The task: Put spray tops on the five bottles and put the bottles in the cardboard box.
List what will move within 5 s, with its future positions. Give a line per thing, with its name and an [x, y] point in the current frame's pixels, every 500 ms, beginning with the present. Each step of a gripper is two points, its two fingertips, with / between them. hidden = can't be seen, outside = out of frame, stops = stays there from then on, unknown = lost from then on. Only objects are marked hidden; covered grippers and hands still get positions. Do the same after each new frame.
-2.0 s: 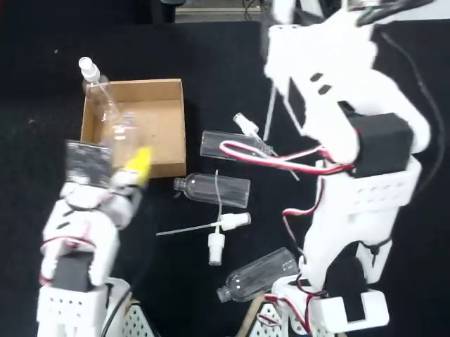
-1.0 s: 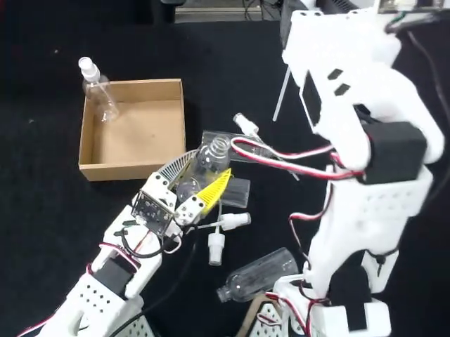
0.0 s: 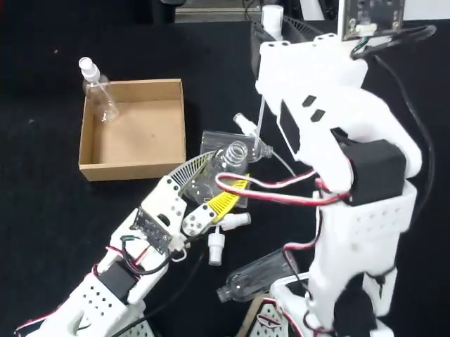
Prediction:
white spray top with tube: [269, 53] [264, 62] [268, 64] [263, 58] [256, 54] [251, 55] [251, 56] [252, 57] [250, 63] [234, 104] [228, 126]
right gripper: [255, 21]/[279, 15] [250, 31]/[275, 26] [256, 35]/[286, 30] [252, 29]/[282, 23] [245, 25]/[274, 18] [239, 29]/[269, 20] [238, 30]/[268, 22] [240, 30]/[271, 24] [238, 35]/[267, 30] [222, 82]/[246, 75] [248, 98]/[267, 94]

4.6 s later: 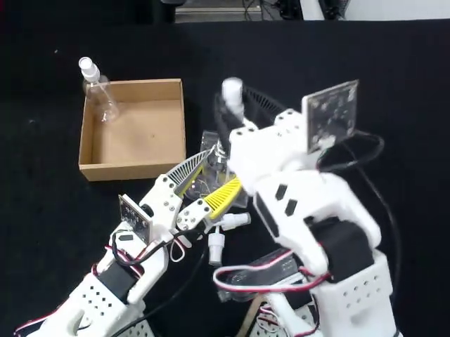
clear plastic bottle: [220, 172] [220, 172] [219, 170] [210, 165] [127, 145] [22, 146] hidden hidden hidden hidden hidden
white spray top with tube: [231, 114] [228, 129] [224, 140] [213, 132] [123, 109] hidden hidden hidden hidden hidden hidden
left gripper: [213, 148]/[246, 172] [213, 148]/[246, 169] [210, 147]/[244, 166] [199, 142]/[234, 159] [114, 126]/[154, 127] [15, 138]/[30, 123] [0, 142]/[2, 123] [0, 162]/[0, 143] [0, 173]/[0, 154] stops
right gripper: [218, 93]/[240, 86] [256, 100]/[273, 96] [286, 106]/[299, 106] [283, 116]/[294, 115] [281, 123]/[291, 123] stops

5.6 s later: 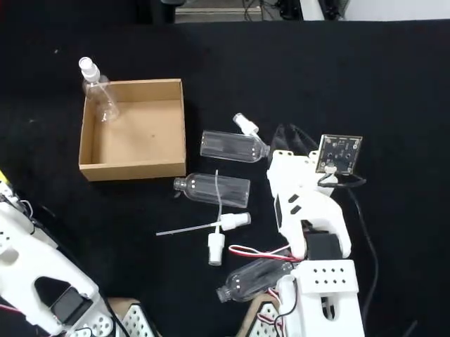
left gripper: [0, 177]/[0, 159] [0, 183]/[0, 166] [0, 178]/[0, 163] [0, 171]/[4, 157] [0, 163]/[7, 152] [0, 156]/[11, 146] [0, 145]/[0, 132] [0, 156]/[0, 142] [0, 175]/[2, 162] [0, 172]/[6, 162] [0, 169]/[10, 162]

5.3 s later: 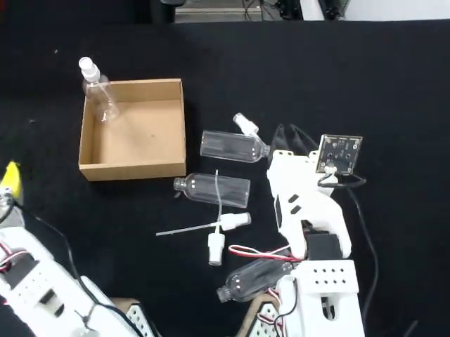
clear plastic bottle: hidden hidden hidden hidden hidden hidden hidden [51, 134] [100, 122] [139, 110] [141, 104]
white spray top with tube: hidden hidden hidden hidden hidden hidden hidden [38, 105] [91, 94] [135, 84] [136, 81]
left gripper: [0, 167]/[13, 161] [0, 160]/[3, 149] [0, 154]/[0, 143] [0, 154]/[0, 144] [0, 155]/[0, 142] [0, 168]/[0, 152] [0, 162]/[0, 146] [30, 111]/[70, 99] [83, 104]/[119, 98] [125, 95]/[159, 94] [127, 78]/[161, 78]

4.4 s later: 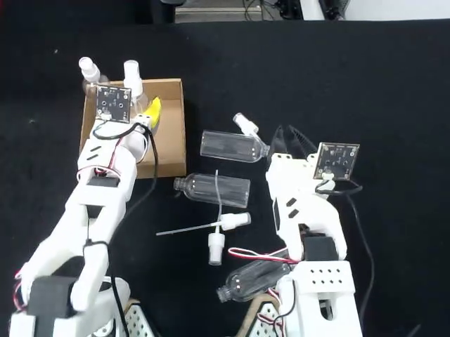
clear plastic bottle: [139, 112] [141, 105] [140, 100] [137, 96] [134, 97] [136, 99] [138, 99] stops
white spray top with tube: [134, 85] [136, 81] [136, 78] [133, 73] [130, 75] [131, 77] stops
left gripper: [125, 98]/[158, 98] [127, 79]/[161, 79] [126, 74]/[159, 74] [123, 71]/[156, 70] [120, 73]/[152, 72] [122, 77]/[153, 75] [125, 79]/[162, 80] [123, 81]/[159, 81] [120, 85]/[157, 86] [112, 93]/[135, 92] [105, 105]/[125, 104]

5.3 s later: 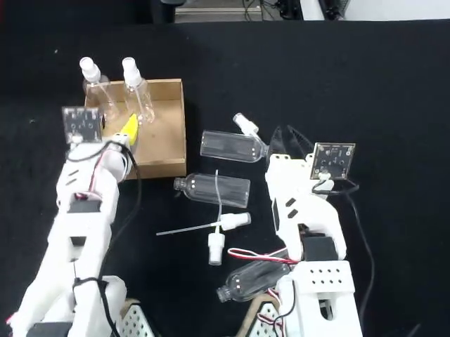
clear plastic bottle: [139, 100] [139, 100] [137, 99] [135, 97] stops
white spray top with tube: [134, 78] [134, 78] [131, 76] [128, 74] stops
left gripper: [103, 114]/[135, 114] [127, 114]/[160, 117] [121, 109]/[154, 112] [116, 104]/[147, 106] [112, 100]/[142, 103] [110, 100]/[140, 103] [111, 102]/[141, 104] [111, 115]/[142, 118] [109, 142]/[140, 146] [105, 155]/[138, 154] [96, 157]/[129, 149]
right gripper: [279, 126]/[288, 125] [279, 126]/[288, 125] [279, 126]/[288, 125] [279, 126]/[288, 125] [279, 126]/[288, 125] [279, 126]/[288, 125] [279, 126]/[288, 125] [268, 133]/[276, 131] [239, 150]/[247, 147] [212, 168]/[220, 164] [198, 182]/[206, 176]

